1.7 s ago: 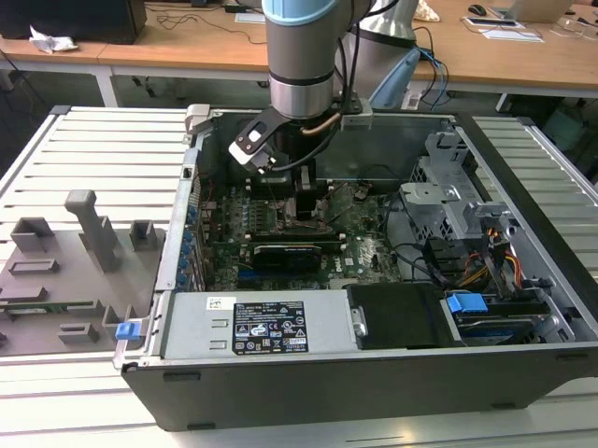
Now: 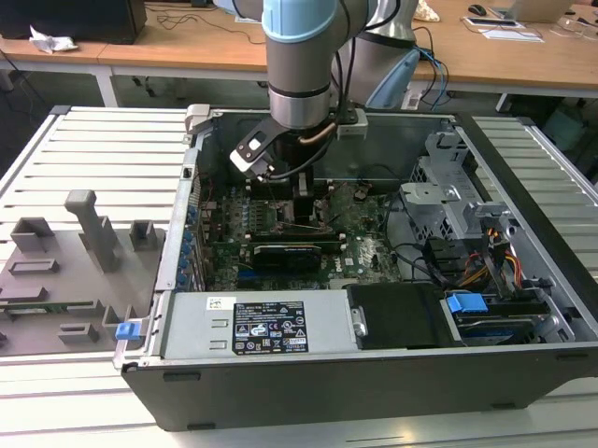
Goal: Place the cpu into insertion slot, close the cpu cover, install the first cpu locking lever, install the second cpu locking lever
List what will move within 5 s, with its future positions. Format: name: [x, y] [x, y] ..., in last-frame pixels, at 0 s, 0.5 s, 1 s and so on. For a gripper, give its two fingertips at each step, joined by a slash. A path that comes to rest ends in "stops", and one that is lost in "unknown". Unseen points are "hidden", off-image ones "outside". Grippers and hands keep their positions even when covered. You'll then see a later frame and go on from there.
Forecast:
gripper: [302, 224]/[300, 205] [301, 225]/[300, 206] [301, 225]/[300, 207] [301, 226]/[300, 207] [301, 226]/[300, 208] [301, 226]/[300, 208] [301, 228]/[300, 206] [301, 227]/[300, 205] [302, 223]/[300, 203] [301, 217]/[301, 210] [301, 212]/[301, 211]

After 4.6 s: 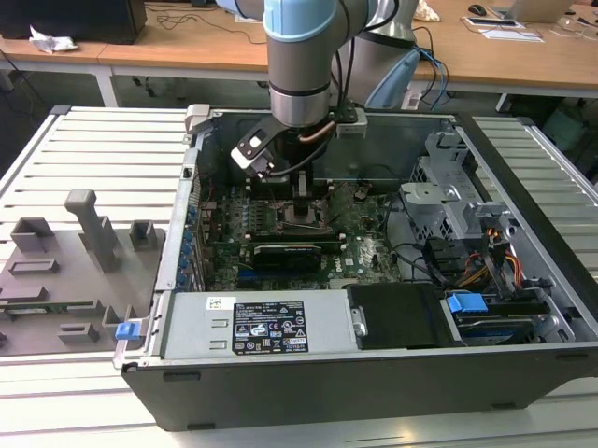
gripper: [301, 215]/[301, 211] [301, 211]/[301, 211] [301, 211]/[301, 211] [301, 211]/[301, 210] [301, 210]/[301, 209] [301, 209]/[301, 209] [302, 206]/[302, 206] [302, 204]/[302, 204] [303, 195]/[303, 195] [304, 186]/[304, 186] [313, 186]/[313, 186]

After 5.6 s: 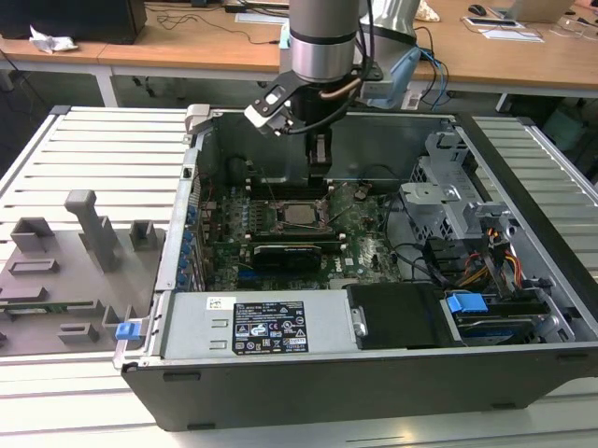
gripper: [315, 187]/[315, 186] [318, 187]/[318, 186] [325, 187]/[325, 186] [333, 186]/[333, 186] [341, 186]/[341, 186] [351, 188]/[351, 187] [359, 188]/[359, 188] [362, 191]/[362, 190] [361, 193]/[361, 193] [358, 193]/[358, 193] [355, 193]/[355, 193]

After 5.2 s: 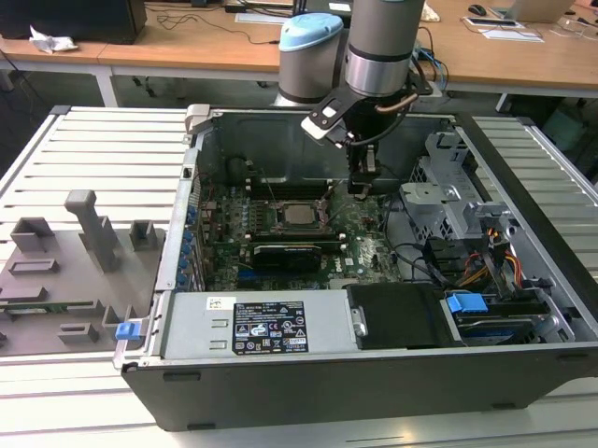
metal CPU socket cover: [332, 204] [328, 203] [326, 202] [324, 202] [321, 202] [313, 205] [302, 212] stops
gripper: [354, 193]/[353, 193] [350, 193]/[349, 193] [345, 193]/[345, 193] [343, 193]/[343, 193] [337, 193]/[337, 193] [328, 194]/[328, 193] [321, 195]/[321, 195] [315, 201]/[315, 200] [310, 205]/[310, 205] [303, 208]/[303, 208] [297, 210]/[297, 210]

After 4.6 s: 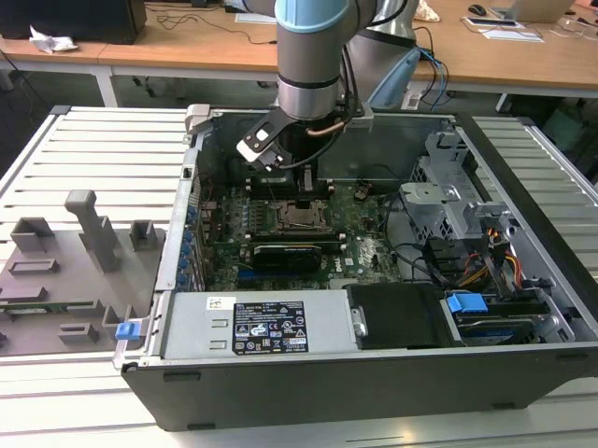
gripper: [302, 208]/[302, 208] [296, 211]/[295, 211] [290, 213]/[290, 213] [289, 214]/[289, 214] [292, 214]/[292, 213] [296, 214]/[296, 213] [300, 213]/[300, 213] [302, 213]/[302, 213] [302, 212]/[302, 212] [303, 209]/[303, 209] [303, 203]/[303, 203]

